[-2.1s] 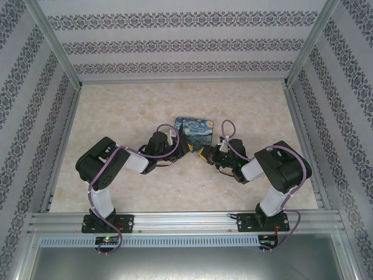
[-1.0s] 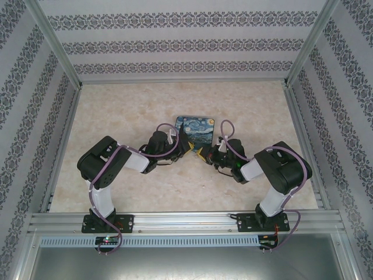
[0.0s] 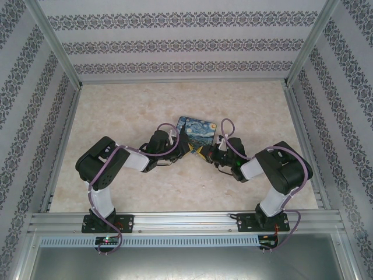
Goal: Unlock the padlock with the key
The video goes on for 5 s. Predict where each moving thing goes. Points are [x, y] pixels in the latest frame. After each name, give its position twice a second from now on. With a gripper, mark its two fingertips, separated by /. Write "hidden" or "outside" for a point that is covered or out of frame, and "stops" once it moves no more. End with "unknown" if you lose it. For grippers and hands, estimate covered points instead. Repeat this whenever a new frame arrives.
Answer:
Starry Night tin box: [196, 135] [196, 135] [195, 134] [195, 134] [194, 133] [194, 133] [194, 131] [193, 131] [192, 130] [190, 128] [191, 131]
small blue padlock: [193, 149] [193, 150] [192, 149] [192, 148] [192, 148] [192, 147] [192, 144] [192, 143] [192, 142] [190, 142] [191, 145]
small silver keys on ring: [196, 152] [197, 154] [197, 153] [196, 152] [196, 152] [196, 151] [197, 148] [197, 147] [196, 146] [194, 145] [196, 149]
robot's left gripper: [191, 149]/[191, 149] [191, 150]/[191, 149] [191, 149]/[191, 149] [190, 149]/[191, 148] [190, 149]/[191, 148] [190, 147]/[191, 147] [191, 143]/[191, 142] [190, 143]/[191, 143] [191, 143]/[191, 142] [189, 142]/[189, 141] [191, 145]/[191, 145]
robot's right gripper: [198, 150]/[198, 151] [200, 156]/[200, 156] [198, 152]/[198, 152] [198, 152]/[198, 152] [197, 151]/[197, 152] [197, 150]/[198, 150] [198, 145]/[198, 145] [198, 145]/[198, 145] [197, 143]/[197, 143] [195, 141]/[195, 142] [199, 141]/[201, 149]

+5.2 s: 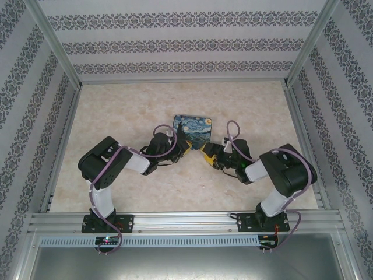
robot's left gripper: [190, 147]/[190, 146] [191, 147]/[191, 147] [191, 148]/[192, 147] [192, 148]/[192, 147] [191, 147]/[191, 147] [191, 147]/[191, 147] [188, 151]/[190, 149] [180, 155]/[189, 147] [168, 140]/[182, 132] [162, 134]/[178, 126] [164, 134]/[179, 127]
robot's right gripper: [201, 149]/[205, 156] [194, 148]/[203, 148] [198, 159]/[205, 156] [197, 155]/[202, 152] [197, 152]/[198, 151] [195, 150]/[204, 148] [193, 150]/[201, 151] [193, 136]/[201, 138] [197, 141]/[204, 143] [196, 145]/[203, 146] [195, 145]/[200, 145]

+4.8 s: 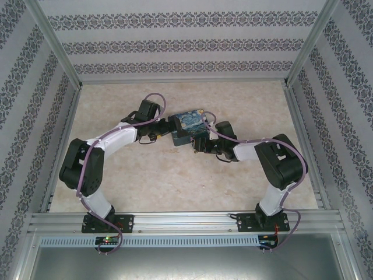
Starry Night tin box: [189, 127] [189, 127] [188, 127] [191, 128] [194, 130] [196, 130] [194, 128] [196, 125] stops
small blue padlock: [195, 145] [195, 144] [195, 145] [198, 146] [201, 146] [204, 145] [205, 142] [207, 145] [205, 149] [191, 157] [181, 163]
small silver keys on ring: [195, 152] [196, 151] [194, 152] [195, 153] [197, 153] [199, 152] [202, 150] [204, 152] [203, 156] [188, 163] [177, 169]
robot's left gripper: [163, 134]/[179, 127] [164, 134]/[180, 127] [163, 133]/[179, 127] [165, 131]/[185, 131] [167, 132]/[187, 136] [168, 132]/[188, 136] [170, 131]/[190, 135] [172, 130]/[192, 134] [175, 124]/[194, 128] [155, 118]/[175, 119] [144, 126]/[164, 126]
robot's right gripper: [195, 144]/[200, 145] [194, 145]/[198, 146] [196, 146]/[196, 146] [200, 147]/[201, 147] [202, 147]/[202, 148] [205, 146]/[205, 146] [207, 137]/[208, 137] [217, 133]/[218, 134] [202, 154]/[202, 154] [172, 165]/[172, 165] [186, 155]/[195, 159]

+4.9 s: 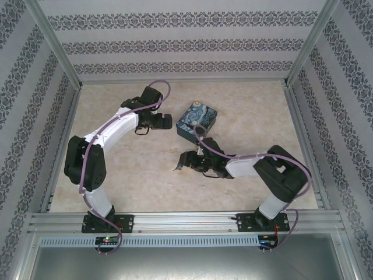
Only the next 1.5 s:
robot's left gripper: [147, 125]/[167, 125] [126, 122]/[147, 119] [106, 125]/[128, 125] [105, 136]/[125, 135]
robot's right gripper: [180, 160]/[187, 163] [215, 133]/[228, 141] [253, 118]/[272, 128] [253, 128]/[273, 134]

